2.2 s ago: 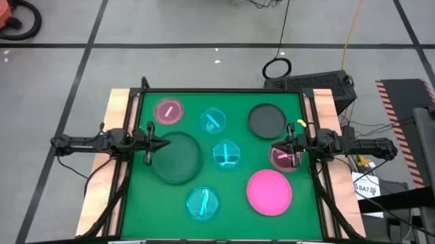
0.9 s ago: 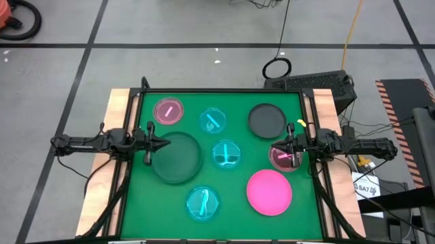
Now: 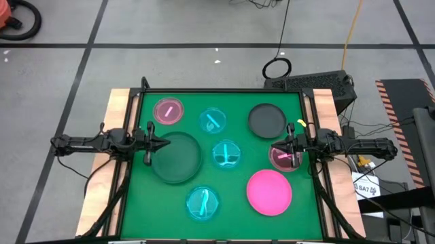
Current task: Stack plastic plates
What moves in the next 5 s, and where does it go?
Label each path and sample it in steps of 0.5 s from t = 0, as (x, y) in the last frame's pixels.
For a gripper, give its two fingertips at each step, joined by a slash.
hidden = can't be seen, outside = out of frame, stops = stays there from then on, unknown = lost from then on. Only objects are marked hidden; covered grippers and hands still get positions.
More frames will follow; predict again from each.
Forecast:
robot's right gripper: (271, 146)/(271, 146) (271, 146)/(271, 146) (271, 146)/(271, 146) (272, 144)/(272, 144) (274, 131)/(274, 131) (265, 124)/(265, 124) (255, 132)/(255, 132) (269, 149)/(269, 149) (282, 167)/(282, 167) (283, 178)/(287, 176) (284, 179)/(288, 177)

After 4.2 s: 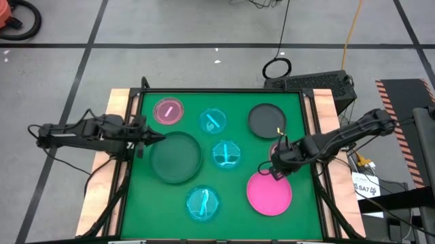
bright pink plate: (269, 192) (267, 192) (264, 191) (259, 187) (244, 175) (229, 163) (214, 154) (208, 149) (204, 149) (201, 149) (198, 150)
robot's left gripper: (167, 138)/(167, 138) (172, 142)/(172, 142) (172, 142)/(172, 142) (172, 143)/(172, 143) (175, 142)/(175, 144) (176, 143)/(177, 145) (180, 141)/(186, 143) (183, 142)/(190, 145) (187, 144)/(191, 145) (188, 146)/(188, 146) (179, 146)/(180, 146)
robot's right gripper: (282, 173)/(284, 172) (284, 179)/(289, 176) (283, 179)/(286, 178) (276, 180)/(276, 180) (263, 170)/(263, 170) (249, 155)/(249, 155) (231, 145)/(231, 145) (225, 142)/(225, 142) (225, 140)/(225, 140) (223, 141)/(226, 140) (221, 143)/(228, 140)

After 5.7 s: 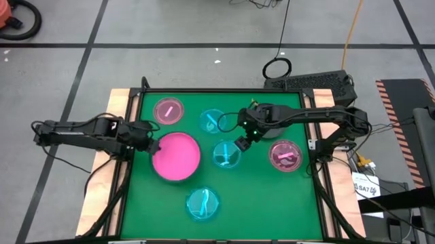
bright pink plate: (176, 156) (170, 149) (171, 151) (172, 153) stops
dark gray plate: (267, 121) (267, 121) (267, 121) (267, 121) (267, 121) (267, 121) (267, 121) (267, 121) (266, 121) (262, 123) (252, 126)
robot's left gripper: (160, 148)/(160, 148) (153, 141)/(154, 141) (155, 142)/(156, 142) (158, 144)/(158, 145) (156, 145)/(160, 147) (156, 147)/(162, 150) (157, 148)/(164, 151) (163, 142)/(170, 146) (164, 141)/(170, 145) (164, 141)/(171, 144) (168, 139)/(175, 142)
robot's right gripper: (239, 147)/(245, 141) (239, 147)/(245, 141) (243, 142)/(249, 137) (249, 132)/(256, 127) (257, 120)/(265, 115) (268, 118)/(276, 114) (274, 112)/(282, 109) (278, 111)/(286, 108) (279, 120)/(285, 118) (277, 121)/(278, 121) (268, 122)/(268, 122)

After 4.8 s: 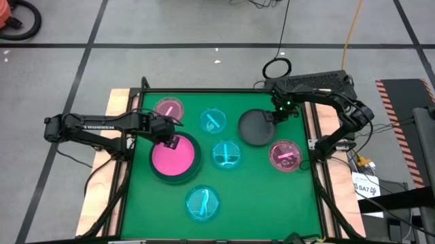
dark gray plate: (257, 127) (244, 125) (234, 126) (224, 127) (216, 128) (215, 127) (213, 127) (210, 130) (197, 141) (181, 150) (174, 153)
robot's left gripper: (166, 140)/(173, 142) (172, 136)/(180, 138) (175, 128)/(186, 129) (183, 126)/(193, 125) (189, 123)/(198, 124) (193, 123)/(197, 124) (194, 125)/(196, 125) (189, 129)/(190, 129) (178, 135)/(179, 135) (164, 141)/(164, 141) (157, 139)/(157, 139)
robot's right gripper: (273, 123)/(274, 123) (260, 119)/(260, 119) (245, 117)/(246, 117) (238, 122)/(238, 122) (233, 123)/(233, 123) (233, 122)/(233, 122) (232, 122)/(233, 122) (230, 124)/(233, 124) (229, 130)/(239, 126) (236, 133)/(246, 128) (236, 139)/(245, 132)

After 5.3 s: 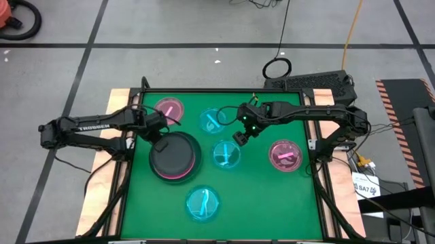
small translucent blue plate: (226, 154) (226, 154) (226, 154) (226, 154) (221, 154) (211, 151) (202, 147) (197, 145) (194, 143) (193, 143) (190, 144)
robot's left gripper: (159, 139)/(160, 140) (158, 137)/(161, 141) (162, 134)/(166, 137) (163, 133)/(167, 136) (163, 133)/(167, 136) (163, 133)/(167, 136) (164, 127)/(168, 130) (166, 131)/(173, 133) (173, 135)/(182, 137) (178, 136)/(180, 137) (177, 137)/(177, 137)
robot's right gripper: (236, 140)/(244, 133) (235, 144)/(243, 138) (236, 146)/(241, 143) (237, 145)/(237, 144) (236, 146)/(236, 146) (233, 145)/(233, 145) (219, 141)/(219, 141) (213, 139)/(213, 139) (210, 137)/(210, 137) stops

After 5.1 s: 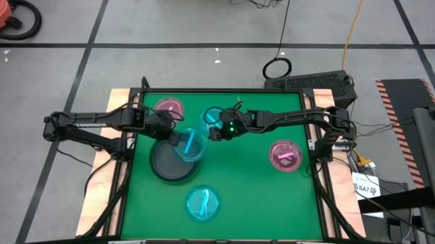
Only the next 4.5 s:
small translucent blue plate: (190, 144) (175, 152) (172, 154) (173, 156) stops
robot's left gripper: (175, 137)/(175, 138) (162, 142)/(162, 142) (161, 143)/(162, 143) (162, 143)/(164, 145) (161, 139)/(166, 144) stops
robot's right gripper: (208, 137)/(213, 136) (211, 144)/(220, 141) (213, 147)/(221, 144) (217, 146)/(226, 143) (257, 144)/(265, 135) (268, 141)/(267, 129) (274, 148)/(268, 140) (273, 150)/(268, 144) (271, 149)/(269, 147) (271, 150)/(271, 150)

